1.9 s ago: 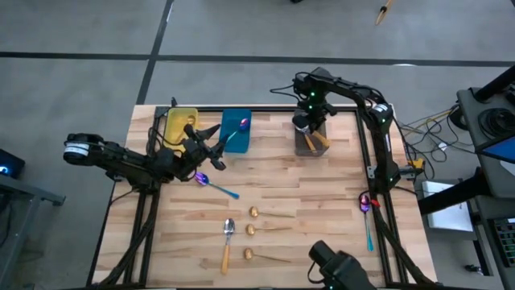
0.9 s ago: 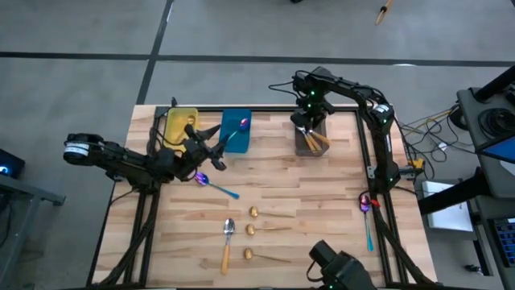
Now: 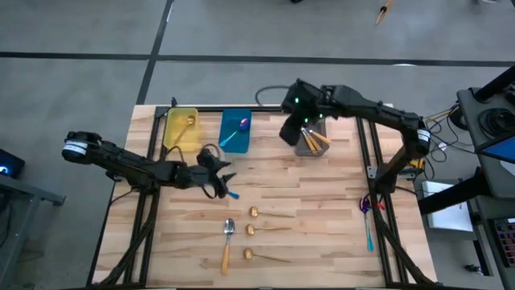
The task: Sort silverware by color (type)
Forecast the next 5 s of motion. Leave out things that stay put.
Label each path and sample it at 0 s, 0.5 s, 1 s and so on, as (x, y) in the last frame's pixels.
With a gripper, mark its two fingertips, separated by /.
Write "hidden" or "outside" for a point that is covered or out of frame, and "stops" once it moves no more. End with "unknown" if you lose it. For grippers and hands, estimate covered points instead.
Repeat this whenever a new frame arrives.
gold spoon: (270, 213) (270, 213) (270, 213) (270, 213) (270, 213) (270, 213) (270, 213) (270, 213) (266, 198) (254, 176) (248, 166)
robot's left gripper: (231, 165)/(236, 173) (216, 176)/(219, 185) (212, 181)/(215, 191) (211, 170)/(214, 181) (209, 170)/(213, 182) (209, 170)/(214, 181) (210, 167)/(214, 179) (210, 165)/(215, 176) (213, 166)/(218, 178) (236, 186)/(237, 198) (241, 160)/(245, 171)
robot's right gripper: (283, 129)/(286, 123) (271, 172)/(273, 165) (275, 202)/(275, 194) (268, 205)/(268, 198) (260, 209)/(260, 202) (268, 216)/(267, 209) (264, 217)/(264, 211) (262, 214)/(262, 213) (256, 195)/(256, 195) (248, 171)/(248, 171) (247, 161)/(247, 161)

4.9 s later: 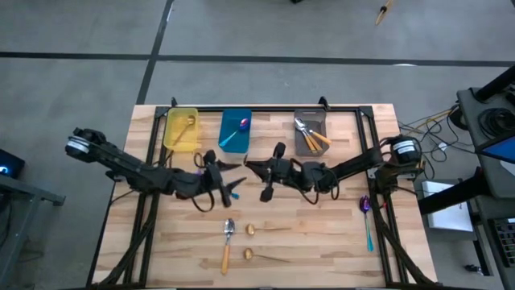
gold spoon: (249, 167) (245, 164) (245, 164) (245, 165) (243, 176) (241, 188) (239, 197) (239, 195) (241, 194) (248, 192) (253, 183)
robot's left gripper: (242, 166)/(246, 177) (245, 159)/(250, 170) (256, 161)/(258, 165) (255, 166)/(255, 166) (249, 186)/(249, 186) (247, 203)/(247, 203) (243, 206)/(243, 206) (244, 203)/(244, 203) (244, 202)/(244, 203) (246, 198)/(245, 201) (241, 172)/(243, 180)
robot's right gripper: (247, 163)/(247, 163) (243, 158)/(244, 157) (243, 157)/(243, 157) (241, 160)/(243, 157) (241, 176)/(242, 167) (240, 189)/(239, 178) (248, 191)/(245, 180) (246, 197)/(242, 186) (242, 190)/(242, 188) (243, 187)/(243, 186) (255, 167)/(255, 167)

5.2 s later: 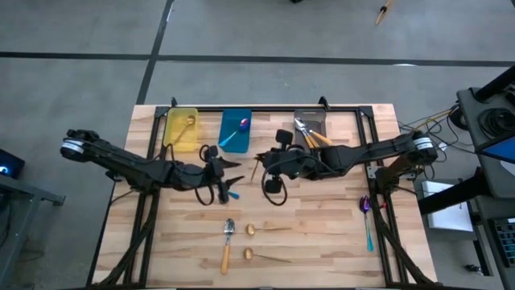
gold spoon: (255, 168) (246, 166) (246, 166) (246, 166) (242, 161) (221, 142) (194, 122) (187, 122) (186, 125) stops
robot's left gripper: (241, 165)/(244, 175) (246, 158)/(251, 167) (251, 156)/(254, 161) (252, 157)/(252, 157) (253, 157)/(253, 157) (229, 142)/(229, 142) (188, 122)/(188, 122) (182, 125)/(182, 125) stops
robot's right gripper: (257, 156)/(257, 156) (253, 152)/(253, 152) (252, 151)/(252, 151) (253, 150)/(253, 149) (251, 151)/(256, 143) (258, 142)/(264, 132) (282, 145)/(288, 136) (293, 148)/(297, 139) (300, 142)/(306, 133) stops

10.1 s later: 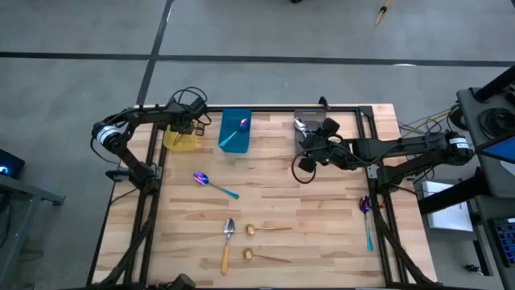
gold spoon: (186, 129) (187, 129) (186, 129) (186, 129) (187, 129) (188, 125) (200, 124) (230, 157) (253, 189) (265, 197) (271, 196)
robot's left gripper: (179, 128)/(182, 129) (179, 129)/(182, 129) (180, 130)/(180, 130) (180, 129)/(180, 129) (180, 129)/(180, 129) (179, 123)/(179, 123) (198, 123)/(198, 123) (235, 160)/(235, 160) (257, 188)/(257, 188) (267, 196)/(267, 196) (272, 196)/(272, 196)
robot's right gripper: (300, 141)/(305, 133) (300, 142)/(305, 133) (300, 142)/(305, 133) (300, 142)/(305, 133) (300, 142)/(305, 133) (300, 141)/(305, 133) (287, 150)/(290, 140) (278, 164)/(278, 153) (273, 182)/(270, 171) (280, 195)/(274, 184) (279, 199)/(273, 188)

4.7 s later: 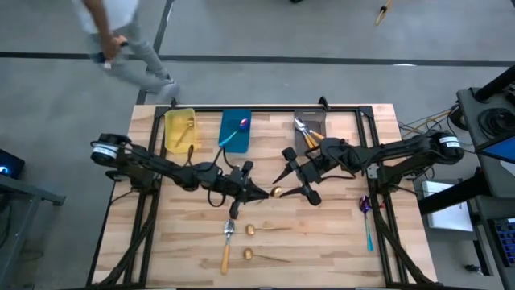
gold spoon: (269, 197) (272, 195) (275, 201) (273, 187) (270, 172) (267, 159) (266, 151) (266, 150) (266, 150) (252, 141) (227, 129)
robot's left gripper: (269, 196)/(269, 196) (272, 196)/(272, 196) (272, 196)/(272, 196) (272, 192)/(272, 192) (264, 163)/(264, 163) (262, 146)/(266, 152) (264, 147)/(269, 152) (266, 142)/(271, 146) (268, 145)/(269, 145) (267, 144)/(267, 144) (228, 135)/(228, 135)
robot's right gripper: (279, 195)/(273, 184) (279, 199)/(273, 189) (275, 193)/(274, 192) (273, 183)/(273, 183) (281, 144)/(281, 144) (274, 140)/(274, 139) (274, 135)/(274, 135) (274, 135)/(274, 134) (274, 135)/(274, 134) (273, 138)/(276, 132) (283, 128)/(289, 120)

